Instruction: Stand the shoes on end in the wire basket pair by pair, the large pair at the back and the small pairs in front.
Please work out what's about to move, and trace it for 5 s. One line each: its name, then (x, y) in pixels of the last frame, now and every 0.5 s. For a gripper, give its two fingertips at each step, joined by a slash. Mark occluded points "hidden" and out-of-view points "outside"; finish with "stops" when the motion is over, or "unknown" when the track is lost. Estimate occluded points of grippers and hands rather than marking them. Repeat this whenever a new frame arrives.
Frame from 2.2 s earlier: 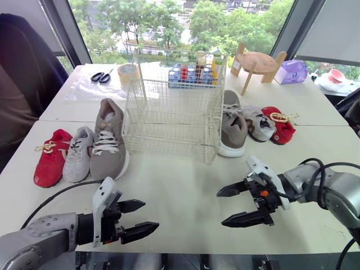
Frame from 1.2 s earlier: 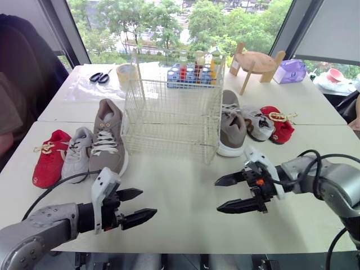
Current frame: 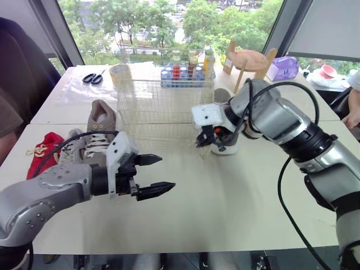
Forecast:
white wire basket: (165, 107) (161, 107) (157, 106) (159, 107) (160, 108) (159, 108) (157, 108) stops
large grey sneaker: (224, 122) (223, 122) (222, 122) (222, 123) (222, 124) (220, 123) (223, 103) (217, 78) (200, 57) (183, 37) (187, 27)
left gripper: (163, 159)/(175, 184) (163, 157)/(176, 182) (163, 155)/(177, 181) (168, 161)/(182, 182) (172, 168)/(188, 183) (172, 172)/(187, 189) (166, 160)/(180, 176) (151, 122)/(160, 135) (130, 71)/(133, 83) (110, 20)/(107, 31) (100, 24)/(98, 35)
right gripper: (197, 141)/(196, 147) (195, 140)/(193, 148) (192, 139)/(191, 149) (209, 129)/(219, 132) (225, 119)/(247, 115) (222, 130)/(235, 124) (232, 111)/(240, 106) (234, 84)/(244, 76) (230, 58)/(243, 45) (226, 31)/(242, 14) (229, 22)/(245, 8)

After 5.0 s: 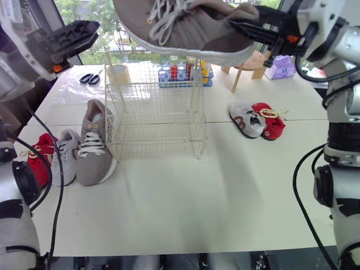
large grey sneaker: (187, 27) (167, 36) (156, 37) (140, 8) (166, 20) (191, 33) (192, 7) (183, 31) (178, 37) (174, 41) (170, 46)
left gripper: (100, 24)/(98, 35) (116, 19)/(112, 29) (112, 23)/(111, 35) (94, 9)/(100, 21) (114, 29)/(118, 40) (134, 49)/(136, 59) (143, 94)/(145, 103) (116, 123)/(138, 130) (121, 124)/(143, 132) (125, 127)/(146, 135) (126, 131)/(147, 139)
right gripper: (229, 22)/(245, 8) (216, 32)/(232, 16) (221, 41)/(236, 27) (260, 34)/(265, 30) (227, 28)/(232, 29) (194, 22)/(200, 27) (204, 6)/(213, 3) (179, 37)/(194, 18) (177, 47)/(191, 28) (177, 49)/(189, 34) (175, 51)/(186, 41)

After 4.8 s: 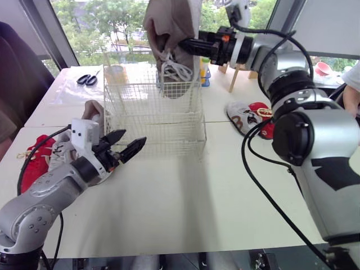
large grey sneaker: (174, 41) (163, 52) (170, 67) (173, 67) (177, 67) (171, 67) (173, 67) stops
large grey sneaker: (93, 145) (93, 145) (93, 145) (96, 144) (99, 143) (94, 145) (93, 145) (62, 37) (127, 20) (128, 35) (131, 57)
small white sneaker: (244, 120) (244, 120) (245, 120) (247, 120) (251, 122) (245, 120) stops
small red sneaker: (264, 120) (264, 120) (265, 120) (268, 122) (272, 124) (265, 120) stops
left gripper: (126, 130)/(147, 138) (127, 133)/(148, 141) (129, 132)/(151, 140) (110, 117)/(127, 123) (72, 97)/(76, 102) (90, 110)/(98, 117) (94, 117)/(100, 124) (39, 11)/(53, 20) (105, 1)/(122, 2) (106, 14)/(125, 20) (104, 61)/(123, 63)
right gripper: (178, 43)/(190, 35) (169, 62)/(179, 51) (184, 61)/(198, 42) (207, 79)/(215, 52) (190, 152)/(183, 112) (182, 144)/(185, 108) (183, 129)/(190, 94) (192, 126)/(198, 94) (193, 115)/(199, 83) (194, 109)/(203, 77) (202, 86)/(218, 60)

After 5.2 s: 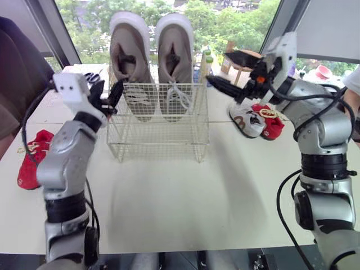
small white sneaker: (247, 120) (246, 121) (246, 122) (245, 122) (243, 97) (239, 36) (210, 9) (174, 19) (172, 21) (155, 28) (140, 13)
left gripper: (103, 80)/(123, 80) (150, 126)/(170, 134) (161, 134)/(182, 143) (161, 132)/(182, 141) (155, 107)/(172, 117) (142, 48)/(147, 61) (129, 16)/(130, 32) (118, 19)/(122, 38) (121, 19)/(120, 36) (124, 13)/(122, 29) (108, 3)/(110, 15)
right gripper: (205, 77)/(224, 54) (242, 107)/(265, 100) (237, 125)/(260, 118) (243, 126)/(259, 120) (250, 100)/(260, 98) (257, 38)/(268, 37) (240, 9)/(251, 1) (209, 18)/(219, 2) (203, 22)/(210, 9) (207, 28)/(217, 14) (220, 7)/(232, 0)

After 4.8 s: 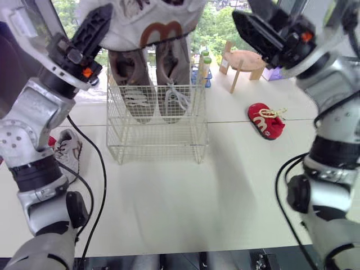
small white sneaker: (143, 16) (135, 8) (154, 13) (172, 18) (191, 24) (189, 69) (187, 106) (188, 107) (187, 107) (188, 107) (193, 107)
small white sneaker: (66, 157) (66, 157) (66, 157) (66, 157) (66, 157) (66, 157) (66, 157) (66, 157) (65, 158) (66, 156) (67, 100)
left gripper: (110, 5)/(111, 20) (103, 0)/(108, 7) (118, 35)/(119, 43) (132, 69)/(130, 79) (146, 104)/(142, 115) (140, 119)/(150, 126) (127, 131)/(146, 134) (85, 126)/(94, 130) (71, 130)/(86, 133) (75, 134)/(90, 137) (67, 77)/(79, 82)
right gripper: (232, 11)/(247, 0) (201, 0)/(209, 0) (213, 0)/(222, 0) (225, 0)/(234, 0) (236, 0)/(246, 0) (206, 50)/(211, 43) (186, 94)/(185, 77) (203, 111)/(194, 77) (203, 135)/(193, 98) (193, 141)/(188, 106) (193, 135)/(192, 103)

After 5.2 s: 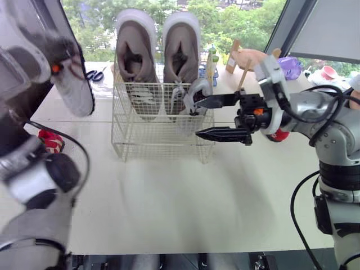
white wire basket: (163, 109) (162, 109) (163, 109) (163, 110) (163, 110) (162, 111) (162, 111) (161, 111) (159, 112) stops
large grey sneaker: (138, 64) (137, 65) (139, 66) (138, 67) (136, 67) (135, 68) (135, 70) (134, 70) (132, 69) stops
small white sneaker: (66, 65) (100, 55) (135, 72) (143, 97) (143, 107) (142, 108) (142, 108) (141, 109) (139, 110) stops
small red sneaker: (273, 123) (272, 123) (273, 123) (272, 123) (271, 123) (270, 123) (269, 123) (268, 123) hidden hidden (177, 5)
left gripper: (61, 39)/(73, 45) (86, 21)/(98, 19) (128, 52)/(142, 47) (141, 84)/(158, 82) (147, 106)/(168, 111) (156, 128)/(176, 138) (165, 151)/(185, 164) (164, 157)/(184, 171) (130, 88)/(143, 102) (87, 0)/(93, 15) (101, 0)/(111, 8)
right gripper: (195, 133)/(195, 103) (193, 118)/(194, 91) (191, 117)/(192, 90) (193, 117)/(195, 91) (206, 119)/(211, 97) (234, 121)/(248, 108) (263, 122)/(284, 119) (263, 126)/(282, 121) outside outside (194, 20)/(205, 0)

